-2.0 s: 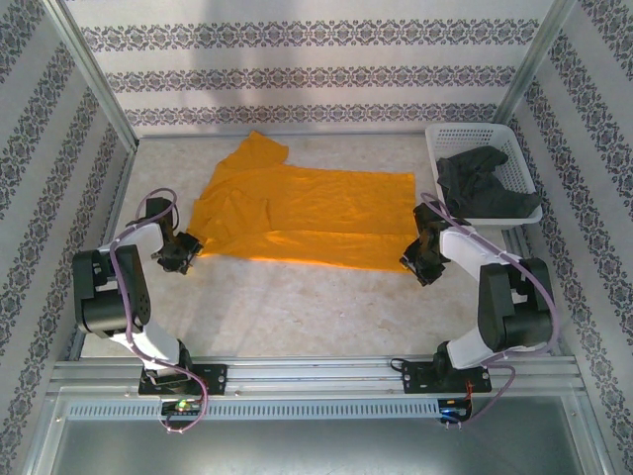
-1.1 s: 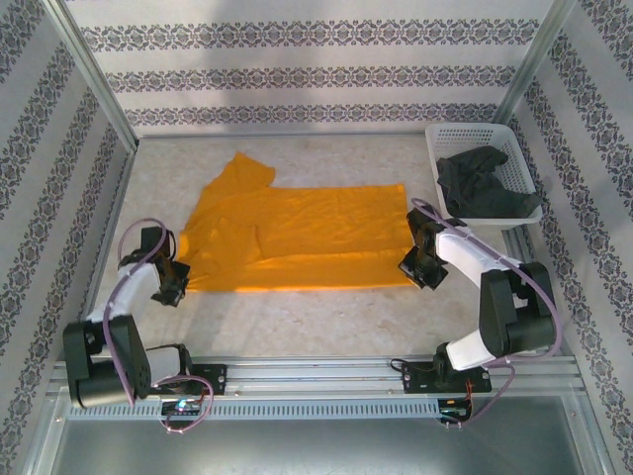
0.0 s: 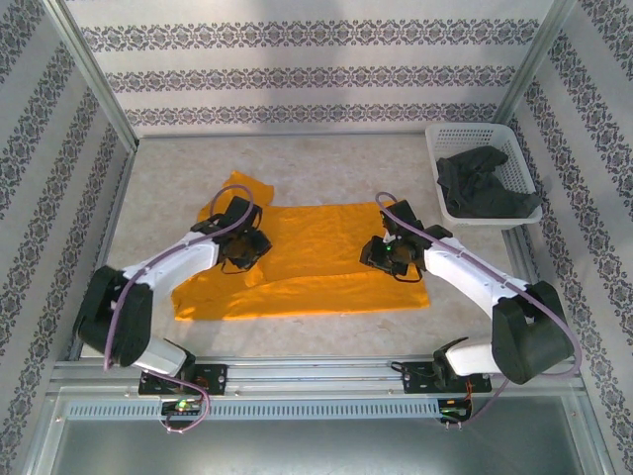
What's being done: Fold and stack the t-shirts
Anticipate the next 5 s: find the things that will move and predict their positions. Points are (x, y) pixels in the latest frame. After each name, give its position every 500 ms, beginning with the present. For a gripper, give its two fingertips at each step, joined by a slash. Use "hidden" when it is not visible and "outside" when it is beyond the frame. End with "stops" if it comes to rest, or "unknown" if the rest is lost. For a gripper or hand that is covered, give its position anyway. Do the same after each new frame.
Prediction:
orange t-shirt: (295, 258) (295, 258) (295, 258) (295, 258) (295, 258) (295, 258) (295, 258) (295, 258) (289, 260) (281, 265) (278, 267)
robot's left gripper: (262, 254)/(268, 248) (264, 254)/(270, 249) (252, 258)/(259, 253) (248, 263)/(257, 258) (248, 262)/(254, 259) (254, 258)/(255, 257) (261, 249)/(270, 243) (249, 242)/(260, 235) (216, 277)/(223, 269) (189, 286)/(196, 277) (195, 208)/(202, 200)
robot's right gripper: (364, 257)/(374, 261) (362, 255)/(372, 259) (362, 255)/(371, 259) (361, 255)/(371, 259) (361, 255)/(371, 259) (360, 254)/(370, 258) (360, 254)/(370, 258) (360, 254)/(370, 259) (370, 273)/(378, 277) (354, 292)/(364, 296) (358, 228)/(370, 234)

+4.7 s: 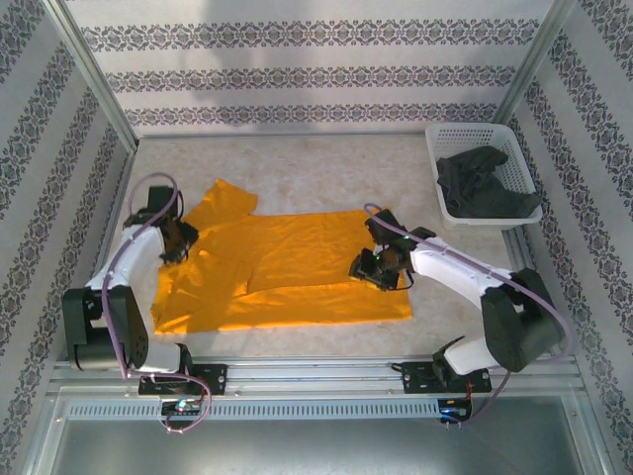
orange t-shirt: (278, 267) (278, 267) (278, 267) (278, 267) (278, 267) (278, 267) (278, 267) (280, 268) (282, 278) (283, 283) (283, 286)
robot's left gripper: (184, 250)/(192, 239) (200, 193)/(208, 186) (210, 175)/(221, 168) (213, 181)/(220, 177) (218, 185)/(218, 185) (225, 186)/(226, 186) (228, 189)/(228, 189) (221, 198)/(221, 198) (200, 236)/(200, 236) (188, 273)/(188, 273) (182, 284)/(182, 284)
robot's right gripper: (353, 274)/(366, 280) (358, 207)/(370, 213) (362, 203)/(374, 209) (364, 204)/(376, 210) (381, 198)/(393, 205) (385, 200)/(394, 205) (389, 206)/(389, 206) (391, 198)/(391, 198) (401, 215)/(401, 215) (401, 248)/(402, 248) (404, 256)/(404, 256)

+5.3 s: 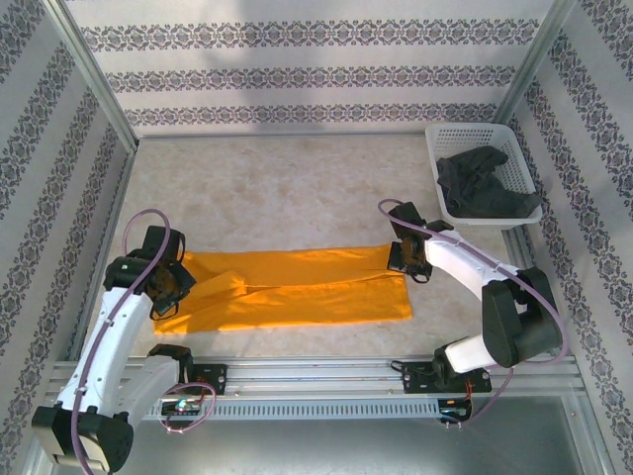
orange t-shirt: (283, 288) (283, 288) (283, 288) (283, 288) (283, 288) (282, 288) (282, 289) (281, 290) (280, 269) (280, 243) (280, 243)
robot's left gripper: (180, 290)/(181, 290) (186, 307)/(186, 307) (193, 309)/(193, 309) (207, 307)/(207, 307) (217, 307)/(217, 307) (217, 318)/(219, 316) (184, 281)/(194, 269) (166, 274)/(171, 267) (174, 242)/(179, 235) (205, 203)/(219, 196) (246, 253)/(261, 251)
robot's right gripper: (404, 265)/(404, 265) (404, 266)/(411, 268) (404, 263)/(411, 265) (400, 260)/(407, 262) (397, 256)/(404, 258) (395, 257)/(402, 259) (371, 261)/(378, 263) (370, 255)/(377, 258) (375, 226)/(381, 229) (347, 192)/(361, 197) (330, 242)/(342, 248)

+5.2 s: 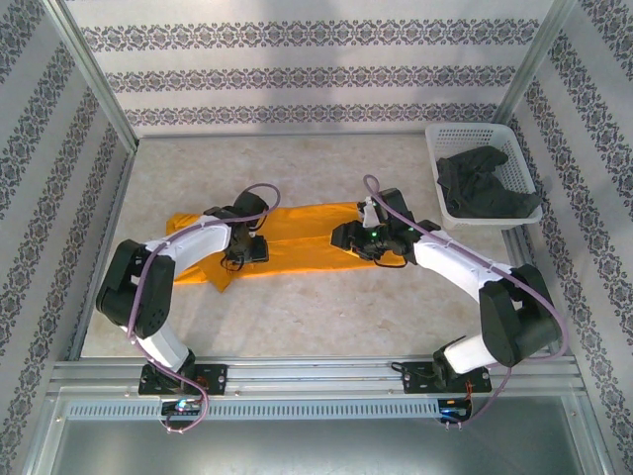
robot's left gripper: (251, 258)/(264, 257) (251, 261)/(261, 261) (262, 255)/(262, 255) (259, 256)/(272, 253) (195, 262)/(204, 253) (193, 258)/(201, 251) (197, 252)/(197, 251) (188, 234)/(188, 234) (186, 220)/(186, 220) (173, 230)/(183, 221) (218, 283)/(224, 275)
robot's right gripper: (330, 240)/(342, 246) (329, 241)/(340, 247) (329, 241)/(340, 247) (328, 243)/(339, 249) (308, 240)/(318, 245) (307, 241)/(317, 246) (307, 242)/(317, 247) (309, 241)/(318, 246) (311, 240)/(321, 245) (349, 227)/(358, 232) (369, 211)/(377, 214)

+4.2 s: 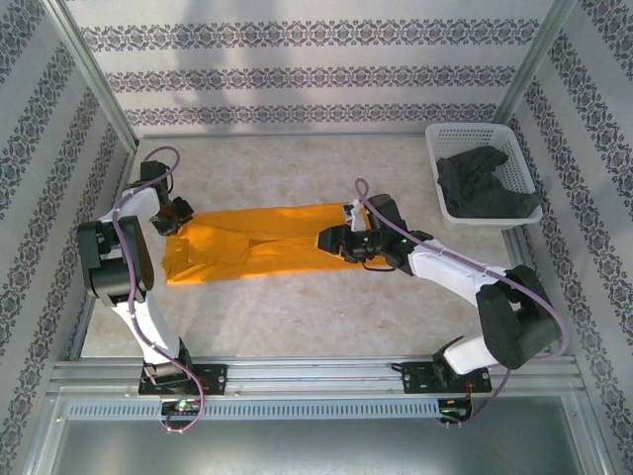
orange t-shirt: (282, 241) (286, 244) (291, 246) (305, 243) (318, 228) (318, 228) (318, 228) (316, 228) (314, 231) (310, 232) (309, 206)
robot's left gripper: (183, 223)/(188, 219) (202, 245)/(209, 238) (217, 283)/(222, 275) (239, 218)/(244, 211) (279, 161)/(285, 151) (264, 194)/(273, 182) (285, 304)/(297, 294) (295, 330)/(307, 320) (291, 323)/(291, 323) (278, 312)/(279, 311) (279, 221)/(280, 220)
robot's right gripper: (315, 242)/(325, 247) (367, 212)/(373, 215) (375, 221)/(384, 224) (379, 284)/(389, 289) (332, 286)/(341, 296) (373, 278)/(387, 289) (364, 298)/(374, 302) (364, 300)/(364, 301) (359, 309)/(359, 309) (349, 308)/(350, 308) (347, 222)/(347, 223)

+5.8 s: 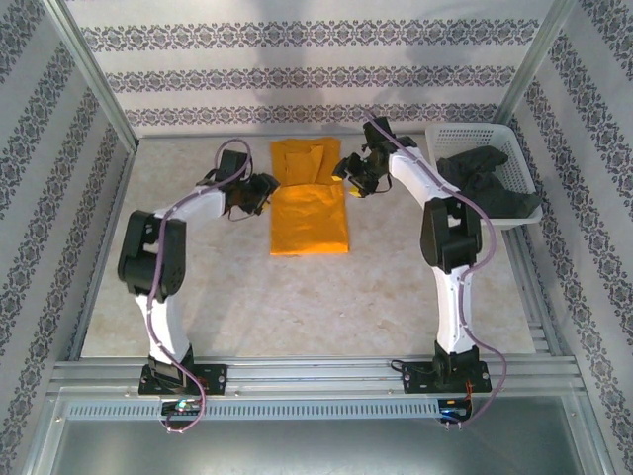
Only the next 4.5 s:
orange t-shirt: (309, 197) (309, 197) (309, 212) (309, 228) (310, 238) (311, 229) (310, 226) (309, 224) (309, 223) (305, 217)
robot's left gripper: (271, 200)/(280, 187) (277, 263)/(285, 249) (286, 248)/(287, 245) (281, 242)/(281, 242) (281, 290)/(281, 290) (276, 239)/(276, 239) (282, 187)/(286, 182) (277, 214)/(286, 201) (319, 253)/(327, 233) (333, 246)/(333, 243)
robot's right gripper: (335, 177)/(348, 187) (341, 240)/(354, 251) (339, 241)/(343, 244) (344, 242)/(344, 242) (344, 294)/(344, 294) (346, 238)/(347, 238) (341, 189)/(347, 196) (348, 179)/(363, 192) (348, 234)/(363, 247) (354, 234)/(367, 247)

